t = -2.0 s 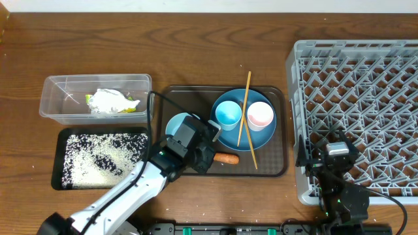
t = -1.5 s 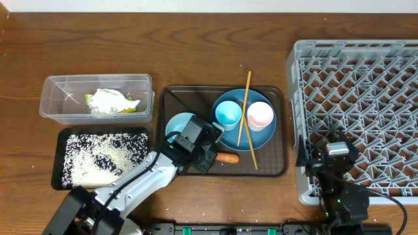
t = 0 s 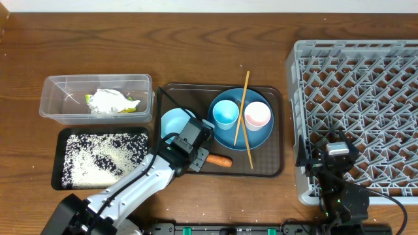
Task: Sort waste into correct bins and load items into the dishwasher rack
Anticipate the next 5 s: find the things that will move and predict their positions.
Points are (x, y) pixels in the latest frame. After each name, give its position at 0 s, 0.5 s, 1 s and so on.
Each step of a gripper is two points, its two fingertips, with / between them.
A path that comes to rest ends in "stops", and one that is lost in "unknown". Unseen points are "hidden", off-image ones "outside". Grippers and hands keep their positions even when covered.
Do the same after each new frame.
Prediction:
robot's left gripper: (193, 147)/(199, 151) (192, 146)/(202, 153) (196, 150)/(198, 152) (195, 146)/(197, 147) (195, 145)/(203, 151) (201, 151)/(212, 164) (205, 157)/(214, 173) (206, 153)/(218, 173) (206, 151)/(219, 173) (208, 158)/(218, 175) (207, 155)/(220, 177)

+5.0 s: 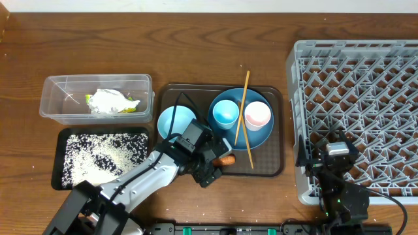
orange carrot: (219, 161) (219, 161) (219, 161) (219, 161) (219, 161) (219, 159) (220, 158) (221, 157) (203, 139) (154, 128) (99, 141)
robot's left gripper: (207, 155)/(220, 177) (205, 152)/(221, 175) (203, 153)/(215, 169) (206, 156)/(216, 170) (207, 157)/(216, 168) (209, 160)/(214, 166) (211, 157)/(214, 162) (212, 160)/(215, 164) (207, 149)/(212, 153) (146, 139)/(152, 138) (102, 153)/(106, 149)

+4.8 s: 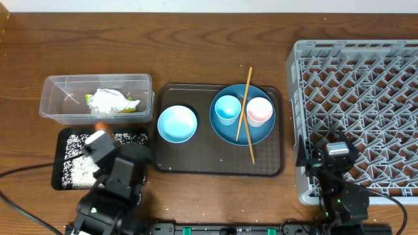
orange carrot: (108, 135) (86, 149) (100, 148) (114, 146) hidden hidden hidden (127, 146) stops
robot's left gripper: (114, 149)/(119, 145) (99, 160)/(103, 155) (113, 158)/(116, 153) (117, 158)/(120, 152) (115, 157)/(122, 145) (130, 131)/(141, 125) (166, 138)/(176, 136) (182, 129)/(195, 130) (171, 126)/(201, 126) stops

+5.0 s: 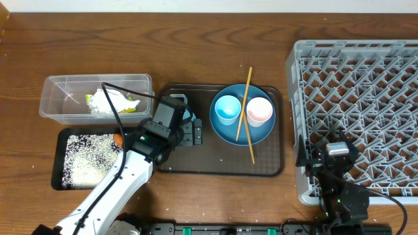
light blue bowl: (177, 124) (177, 124) (177, 124) (177, 124) (177, 124) (177, 124) (178, 124) (180, 123) (183, 123) (189, 127) (191, 126)
robot's left gripper: (171, 125)/(200, 127) (171, 125)/(199, 126) (171, 125)/(199, 126) (174, 124)/(197, 125) (170, 125)/(186, 125) (155, 129)/(170, 125) (157, 131)/(170, 128) (165, 132)/(173, 130) (166, 132)/(175, 130) (169, 131)/(170, 131) (166, 128)/(167, 128)
robot's right gripper: (301, 136)/(338, 131) (299, 137)/(336, 131) (303, 143)/(340, 137) (310, 141)/(350, 136) (290, 147)/(324, 142) (289, 149)/(322, 145) (289, 148)/(322, 145) (289, 148)/(322, 145) (289, 148)/(322, 145) (287, 137)/(320, 133) (293, 135)/(312, 133)

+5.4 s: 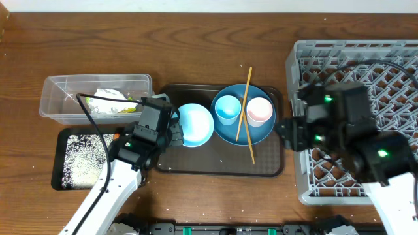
robot's right gripper: (273, 127)/(292, 123) (231, 119)/(248, 113) (212, 121)/(227, 115) (213, 122)/(223, 118) (211, 127)/(218, 124) (213, 122)/(218, 120) stops

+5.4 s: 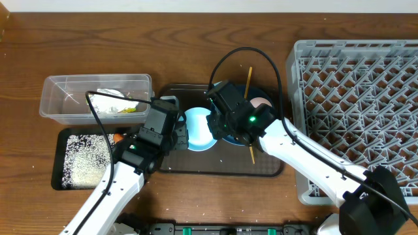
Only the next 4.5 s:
light blue bowl: (199, 129) (199, 129) (199, 129) (199, 129) (200, 127) (209, 121) (227, 98) (295, 75) hidden hidden
robot's left gripper: (178, 128)/(179, 128) (178, 128)/(179, 128) (178, 128)/(179, 128) (179, 128)/(180, 128) (177, 127)/(181, 127) (171, 125)/(189, 125) (169, 124)/(192, 124) (168, 124)/(193, 124) stops
robot's right gripper: (214, 120)/(218, 119) (214, 121)/(219, 119) (214, 121)/(219, 120) (216, 121)/(216, 121) (216, 119)/(216, 119) (223, 116)/(223, 116) (242, 99)/(242, 99) (324, 68)/(324, 68) outside outside

